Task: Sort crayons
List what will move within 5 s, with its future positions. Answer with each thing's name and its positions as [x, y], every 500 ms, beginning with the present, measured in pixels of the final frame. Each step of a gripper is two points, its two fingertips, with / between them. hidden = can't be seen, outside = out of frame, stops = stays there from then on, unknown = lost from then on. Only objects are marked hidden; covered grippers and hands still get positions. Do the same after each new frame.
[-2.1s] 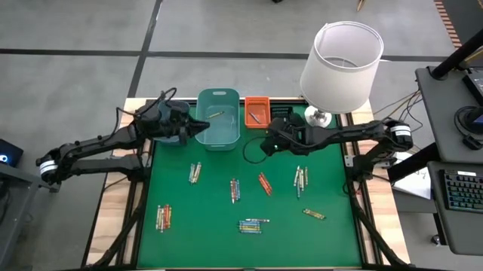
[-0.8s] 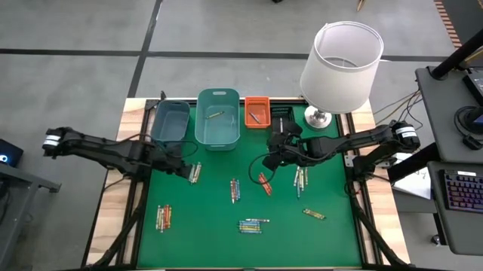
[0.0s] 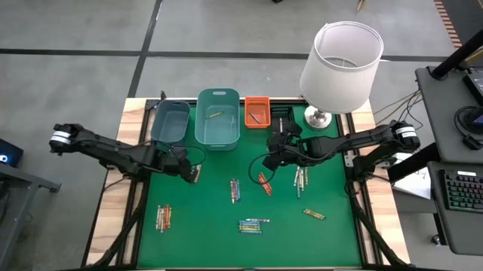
blue crayon: hidden hidden hidden hidden hidden hidden [214, 157] [219, 157] [226, 153] [232, 153] [232, 153]
robot's left gripper: [186, 168]/[191, 170] [185, 168]/[190, 171] [186, 169]/[191, 172] [185, 169]/[191, 172] [182, 169]/[187, 172] [183, 170]/[183, 171] [209, 160]/[209, 160] [220, 157]/[220, 157] [228, 152]/[228, 152] [232, 151]/[232, 151] [232, 149]/[232, 152]
robot's right gripper: [269, 141]/[270, 138] [269, 140]/[270, 138] [269, 139]/[271, 137] [269, 139]/[271, 137] [269, 139]/[271, 137] [269, 140]/[271, 138] [259, 155]/[259, 152] [237, 164]/[237, 161] [233, 163]/[232, 156] [228, 158]/[228, 151] [228, 152]/[228, 151]

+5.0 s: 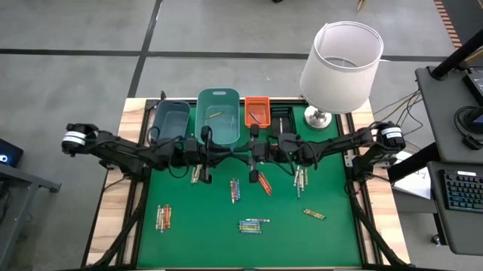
blue crayon: [232, 153] hidden hidden hidden hidden [256, 117] stops
robot's left gripper: [232, 149]/[232, 152] [215, 132]/[217, 140] [215, 133]/[217, 141] [216, 137]/[218, 144] [208, 177]/[210, 180] [191, 203]/[196, 207] [170, 209]/[176, 213] [170, 208]/[176, 212] [169, 208]/[176, 211] [171, 209]/[177, 213] [174, 213]/[180, 217]
robot's right gripper: [228, 152]/[228, 151] [254, 115]/[254, 115] [260, 112]/[261, 111] [255, 115]/[261, 111] [249, 123]/[253, 119] [246, 130]/[249, 126] [244, 138]/[247, 133] [242, 143]/[245, 138] stops

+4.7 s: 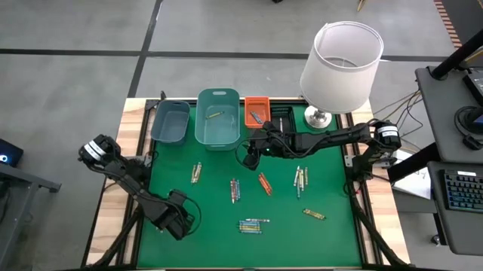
green crayon: hidden hidden hidden hidden hidden [204, 192] [221, 175] [217, 138] [216, 115] hidden hidden
robot's left gripper: [173, 211]/[179, 215] [172, 216]/[178, 219] [170, 216]/[176, 219] [173, 217]/[175, 218] [184, 214]/[184, 214] [208, 187]/[208, 187] [222, 175]/[222, 175] [216, 134]/[216, 134] [214, 114]/[214, 114] [214, 117]/[214, 117] [216, 119]/[216, 119]
robot's right gripper: [243, 145]/[246, 140] [243, 145]/[246, 140] [243, 146]/[246, 141] [243, 146]/[246, 141] [244, 147]/[247, 142] [234, 174]/[233, 168] [227, 175]/[226, 166] [224, 165]/[224, 154] [227, 156]/[228, 145] [236, 155]/[238, 144] [240, 157]/[241, 147]

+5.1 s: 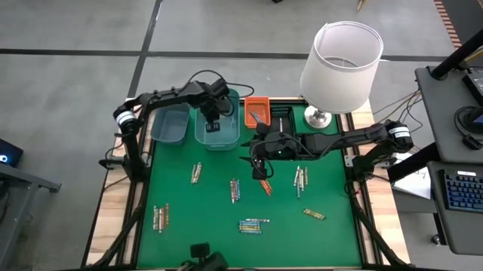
robot's left gripper: [215, 118]/[215, 118] [214, 113]/[214, 116] [221, 111]/[222, 113] [227, 126]/[228, 128] [224, 133]/[225, 135] [227, 134]/[227, 137] stops
robot's right gripper: [240, 157]/[241, 147] [241, 157]/[242, 147] [244, 159]/[246, 149] [252, 160]/[256, 152] [263, 168]/[268, 162] [275, 179]/[281, 174] [274, 179]/[279, 174] [266, 180]/[271, 175] [264, 179]/[269, 173] [265, 177]/[270, 172] [269, 170]/[269, 170]

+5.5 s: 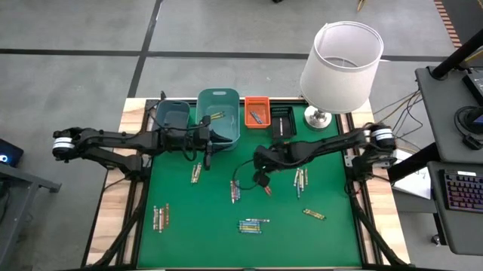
robot's left gripper: [232, 142]/[232, 145] [228, 149]/[228, 153] [244, 152]/[242, 162] [245, 156]/[245, 158] [231, 141]/[231, 141] [173, 107]/[173, 107] [167, 115]/[167, 116] [165, 115]/[168, 116] [174, 109]/[177, 110] [201, 112]/[202, 116] [210, 112]/[212, 115]
robot's right gripper: [259, 163]/[259, 163] [244, 153]/[244, 153] [239, 151]/[239, 151] [239, 151]/[239, 151] [244, 141]/[246, 134] [245, 140]/[248, 133] [245, 142]/[249, 134] [246, 142]/[249, 134] [248, 144]/[251, 136] [259, 136]/[264, 130] [260, 131]/[264, 127]

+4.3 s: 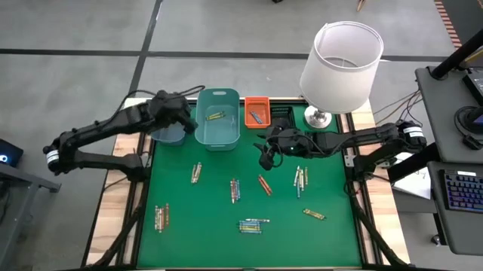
red-orange crayon: hidden [280, 144] [280, 144] [280, 144] [280, 144] hidden hidden hidden hidden hidden [246, 154]
robot's left gripper: [189, 106]/[192, 109] [211, 115]/[212, 118] [212, 113]/[213, 116] [213, 112]/[214, 116] [213, 110]/[214, 113] [213, 110]/[214, 113] [213, 110]/[214, 113] [215, 111]/[216, 114] [219, 109]/[221, 112] [228, 128]/[229, 130] [231, 144]/[231, 148]
robot's right gripper: [254, 143]/[258, 136] [262, 127]/[266, 123] [263, 141]/[267, 137] [282, 164]/[287, 161] [285, 160]/[287, 154] [276, 153]/[277, 147] [281, 152]/[281, 147] [282, 152]/[282, 147] [281, 153]/[281, 153] [272, 159]/[272, 159] [246, 155]/[246, 155]

